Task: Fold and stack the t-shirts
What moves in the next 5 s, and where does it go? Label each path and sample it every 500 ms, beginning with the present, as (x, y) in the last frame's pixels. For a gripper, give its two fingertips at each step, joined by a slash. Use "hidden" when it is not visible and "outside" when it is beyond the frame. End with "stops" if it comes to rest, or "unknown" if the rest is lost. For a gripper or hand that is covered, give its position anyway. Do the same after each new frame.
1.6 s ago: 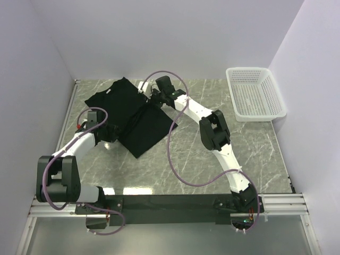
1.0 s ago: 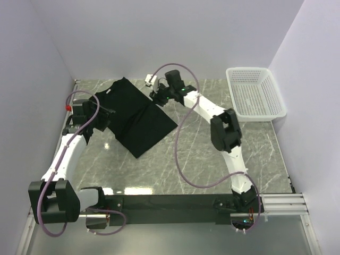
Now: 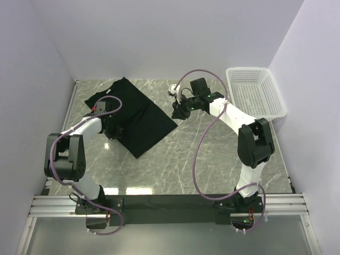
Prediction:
robot's left gripper: (121, 137)/(121, 137) (114, 130)/(114, 130) (105, 123)/(109, 120) (133, 127)/(135, 126) (131, 119)/(132, 118) (122, 114)/(128, 110) (116, 136)/(123, 131) (121, 154)/(128, 146) (128, 161)/(132, 153) (129, 155)/(130, 151) (129, 153)/(129, 153)
robot's right gripper: (172, 117)/(173, 114) (174, 118)/(175, 115) (177, 121)/(177, 118) (177, 125)/(177, 122) (177, 126)/(177, 123) (178, 126)/(178, 121) (173, 137)/(168, 129) (171, 131)/(166, 124) (170, 129)/(166, 123) stops

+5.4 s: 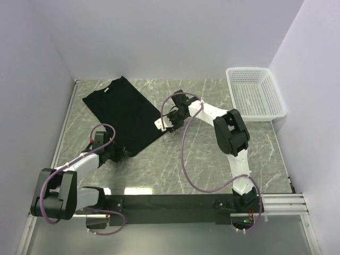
black t-shirt: (128, 116) (130, 117) (133, 119) (151, 134) (159, 138) (159, 133) (158, 129) (157, 128) (156, 127) (156, 126) (156, 130)
robot's left gripper: (130, 153)/(130, 153) (131, 154)/(131, 154) (133, 156)/(133, 156) (141, 172)/(141, 172) (144, 166)/(144, 166) (139, 142)/(139, 142) (133, 120)/(133, 120) (133, 119)/(133, 119) (133, 116)/(133, 116) (133, 117)/(133, 117) (134, 150)/(134, 150)
robot's right gripper: (172, 129)/(168, 123) (167, 129)/(167, 128) (173, 134)/(173, 134) (191, 156)/(191, 156) (198, 164)/(198, 164) (191, 128)/(191, 128) (182, 110)/(182, 110) (179, 109)/(179, 109) (178, 107)/(178, 107) (180, 111)/(180, 111) (189, 140)/(189, 140)

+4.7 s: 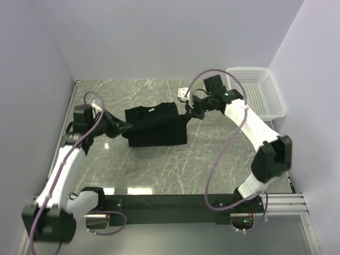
black t-shirt: (156, 126) (157, 134) (156, 131) (156, 131) (157, 132) (157, 131) (157, 130) (157, 134) (157, 140) (158, 146) (159, 148)
robot's left gripper: (131, 125)/(131, 125) (136, 159)/(136, 159) (136, 147)/(136, 147) (137, 142)/(137, 142) (137, 145)/(137, 145) (138, 134)/(138, 134) (138, 126)/(138, 126) (137, 156)/(137, 156) (138, 170)/(138, 170) (132, 184)/(138, 176) (123, 165)/(131, 157)
robot's right gripper: (185, 117)/(185, 117) (191, 150)/(191, 150) (189, 140)/(189, 140) (188, 139)/(188, 139) (188, 136)/(188, 136) (184, 125)/(184, 125) (183, 119)/(183, 119) (190, 149)/(190, 149) (190, 166)/(190, 166) (192, 174)/(191, 166) (192, 159)/(194, 152)

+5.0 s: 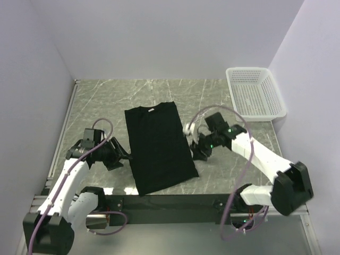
robot's left gripper: (123, 164)/(131, 157) (126, 153)/(132, 147) (126, 154)/(131, 149) (127, 158)/(132, 154) (132, 156)/(132, 156) (133, 149)/(133, 149) (137, 146)/(137, 146) (134, 151)/(134, 151) (124, 139)/(131, 133) (130, 177)/(136, 170) (131, 187)/(137, 179)
robot's right gripper: (192, 159)/(194, 152) (180, 141)/(184, 139) (179, 140)/(183, 138) (180, 140)/(183, 139) (181, 140)/(181, 140) (183, 137)/(183, 137) (186, 136)/(186, 136) (186, 137)/(186, 137) (186, 133)/(191, 130) (202, 169)/(197, 160) (194, 174)/(189, 165)

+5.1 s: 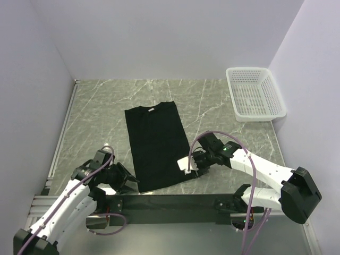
black t-shirt: (160, 147) (160, 147) (160, 147) (160, 147) (160, 145) (159, 145) (158, 141) (157, 136) (156, 132) (156, 128) (156, 126)
robot's left gripper: (133, 189)/(139, 181) (138, 193)/(143, 186) (141, 193)/(146, 187) (141, 189)/(142, 188) (143, 180)/(143, 180) (144, 177)/(144, 177) (145, 178)/(145, 178) (145, 173)/(145, 172) (136, 144)/(136, 144) (132, 126)/(132, 126) (132, 118)/(132, 118)
robot's right gripper: (193, 173)/(189, 163) (192, 172)/(188, 162) (192, 172)/(188, 163) (192, 174)/(188, 164) (195, 179)/(190, 169) (195, 182)/(189, 173) (189, 175)/(189, 174) (188, 168)/(188, 168) (184, 142)/(184, 142) (176, 121)/(176, 121) (174, 112)/(174, 112)

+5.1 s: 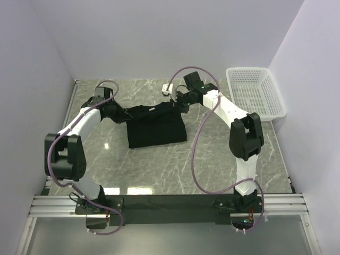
black t-shirt: (156, 125) (156, 124) (155, 123) (154, 122) (154, 120) stops
robot's left gripper: (132, 117)/(132, 117) (131, 113)/(132, 113) (131, 112)/(131, 112) (131, 113)/(131, 112) (131, 110)/(131, 110) (123, 103)/(129, 96) (134, 99)/(137, 96) (143, 107)/(145, 105) (137, 103)/(139, 101) (134, 104)/(135, 101) (122, 88)/(126, 83)
robot's right gripper: (173, 111)/(173, 111) (173, 107)/(173, 107) (173, 108)/(173, 108) (172, 106)/(172, 106) (172, 103)/(172, 103) (172, 98)/(178, 92) (170, 104)/(170, 104) (172, 117)/(172, 117) (172, 123)/(172, 123) (173, 123)/(173, 123) (175, 116)/(175, 116)

